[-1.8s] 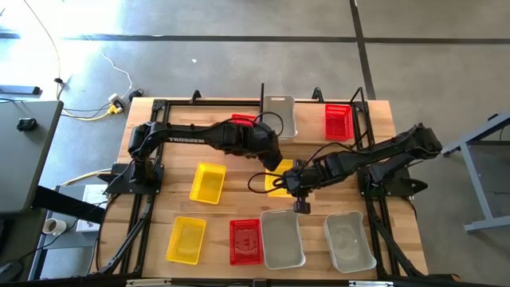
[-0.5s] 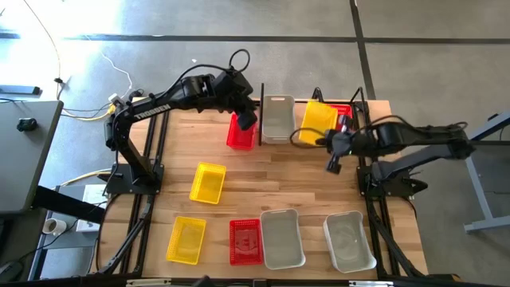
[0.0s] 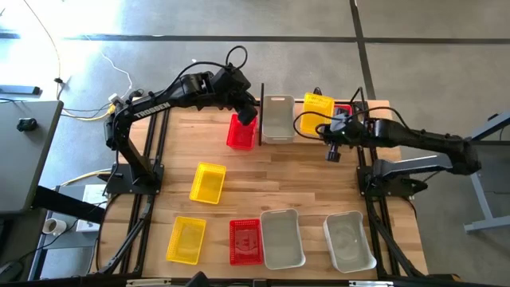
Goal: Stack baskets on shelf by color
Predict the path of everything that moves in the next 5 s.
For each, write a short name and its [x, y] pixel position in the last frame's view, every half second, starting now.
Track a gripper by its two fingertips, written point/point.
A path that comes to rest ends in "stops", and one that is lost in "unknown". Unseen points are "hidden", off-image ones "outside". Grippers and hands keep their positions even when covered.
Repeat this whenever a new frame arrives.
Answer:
yellow plastic basket: [316, 114] [311, 121] stops
robot's left gripper: [246, 98]/[250, 103] [246, 97]/[250, 102] [245, 97]/[250, 102] [246, 98]/[250, 103] [246, 98]/[250, 103] [245, 104]/[249, 108] [237, 117]/[239, 123] [236, 139]/[237, 145] [233, 150]/[234, 157] [225, 162]/[226, 169] [216, 176]/[218, 182]
robot's right gripper: [320, 134]/[320, 134] [318, 138]/[318, 138] [318, 139]/[318, 139] [316, 139]/[316, 139] [317, 140]/[317, 136] [320, 139]/[321, 134] [313, 150]/[316, 146] [303, 187]/[305, 186] [297, 214]/[300, 212] [301, 222]/[304, 220] [299, 224]/[302, 222]

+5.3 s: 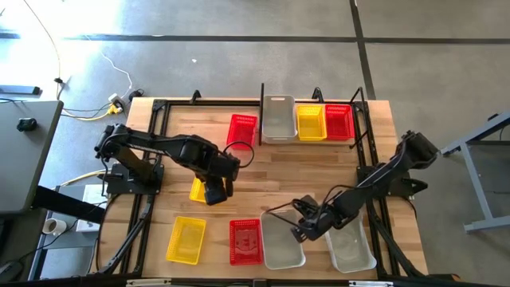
grey plastic basket: [282, 238] [284, 238] [289, 243] [290, 241] [288, 219] [290, 167] [295, 122] [296, 89] [286, 98] [283, 107] [282, 112]
grey plastic basket: [349, 242] [347, 234] [340, 237] stops
robot's left gripper: [216, 178]/[218, 184] [216, 178]/[218, 184] [217, 176]/[218, 183] [219, 170]/[220, 176] [222, 148]/[223, 155] [225, 118]/[225, 124] [224, 106]/[225, 113] stops
robot's right gripper: [299, 228]/[301, 226] [297, 233]/[300, 231] [298, 230]/[298, 229] [301, 229]/[301, 229] [302, 208]/[302, 208] [307, 160]/[307, 160] [313, 110]/[313, 110] [311, 83]/[311, 83] [300, 97]/[300, 97] [298, 104]/[298, 104] [296, 109]/[296, 109]

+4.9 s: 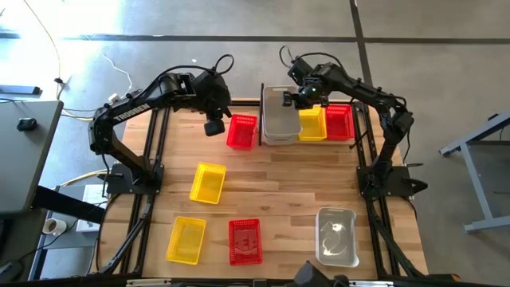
robot's left gripper: [222, 106]/[224, 112] [222, 106]/[223, 113] [222, 106]/[223, 113] [222, 106]/[223, 113] [221, 106]/[223, 113] [219, 107]/[221, 114] [219, 107]/[220, 113] [218, 105]/[220, 111] [219, 105]/[220, 111] [217, 106]/[218, 112] [198, 124]/[202, 129]
robot's right gripper: [296, 109]/[296, 109] [299, 109]/[299, 109] [298, 111]/[298, 111] [298, 109]/[298, 109] [295, 108]/[299, 108] [294, 109]/[298, 108] [281, 135]/[284, 133] [275, 147]/[279, 145] [272, 139]/[275, 138] [270, 136]/[273, 134] [274, 132]/[277, 129]

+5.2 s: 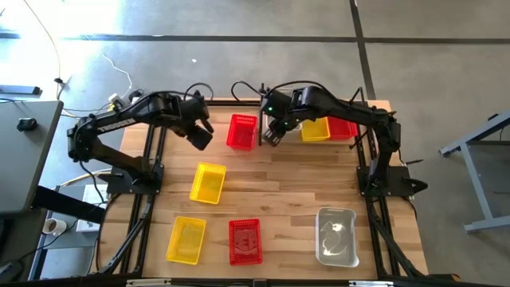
yellow plastic basket: [208, 183] [208, 183] [208, 183] [210, 182] [214, 181] [218, 179] [236, 160] [247, 158] [250, 156] [252, 154] [255, 151]
robot's left gripper: [192, 132]/[197, 136] [193, 157]/[198, 160] [190, 169]/[195, 170] [190, 174]/[195, 176] [193, 176]/[193, 176] [212, 169]/[212, 169] [228, 151]/[228, 151] [237, 149]/[237, 149] [237, 149]/[237, 149] [241, 148]/[241, 148] [245, 147]/[245, 147]
robot's right gripper: [274, 130]/[277, 127] [277, 131]/[279, 127] [277, 131]/[279, 127] [276, 132]/[279, 129] [264, 147]/[266, 143] [262, 173]/[262, 168] [253, 181]/[251, 174] [248, 185]/[245, 176] [251, 183]/[250, 174] [253, 180]/[253, 176] [257, 173]/[257, 173]

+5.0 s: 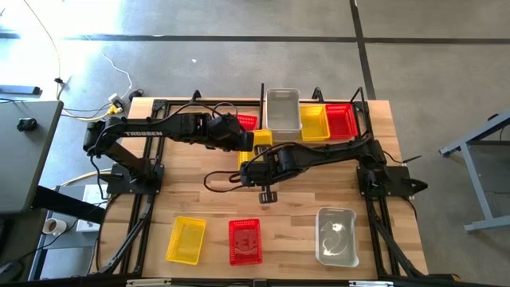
yellow plastic basket: [255, 151] [259, 155] [273, 135] [290, 110] [321, 91] [321, 104] [316, 113] [313, 117] stops
robot's left gripper: [245, 147]/[245, 147] [243, 147]/[247, 148] [239, 130]/[244, 132] [238, 122]/[241, 126] stops
robot's right gripper: [257, 173]/[257, 173] [259, 173]/[259, 173] [265, 167]/[265, 167] [278, 132]/[278, 132] [310, 107]/[310, 107] [315, 121]/[315, 121] [317, 131]/[317, 131] [318, 133]/[318, 133] [314, 133]/[314, 133] stops

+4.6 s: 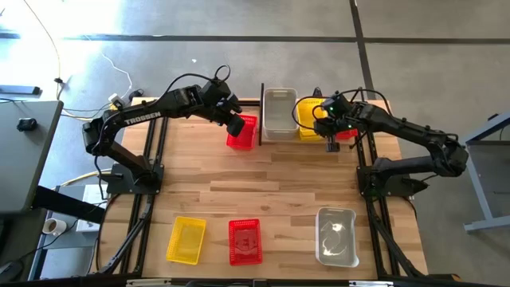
red plastic basket: [241, 132] [241, 132] [241, 132] [241, 132] [241, 132] [241, 132] [241, 132] [242, 130] [245, 125] [249, 120] [252, 119]
robot's left gripper: [239, 121]/[243, 124] [239, 121]/[243, 124] [238, 122]/[242, 126] [222, 124]/[227, 127] [224, 122]/[228, 124] [226, 131]/[231, 133] [228, 133]/[233, 134] [231, 133]/[231, 133] [228, 122]/[228, 122] [236, 115]/[236, 115] [238, 118]/[238, 118]
robot's right gripper: [315, 131]/[315, 131] [315, 134]/[315, 130] [320, 129]/[321, 123] [312, 133]/[315, 128] [301, 141]/[305, 136] [300, 144]/[304, 139] [301, 145]/[304, 138] [291, 143]/[293, 135] [279, 146]/[279, 138] [262, 150]/[261, 142] [253, 151]/[253, 143]

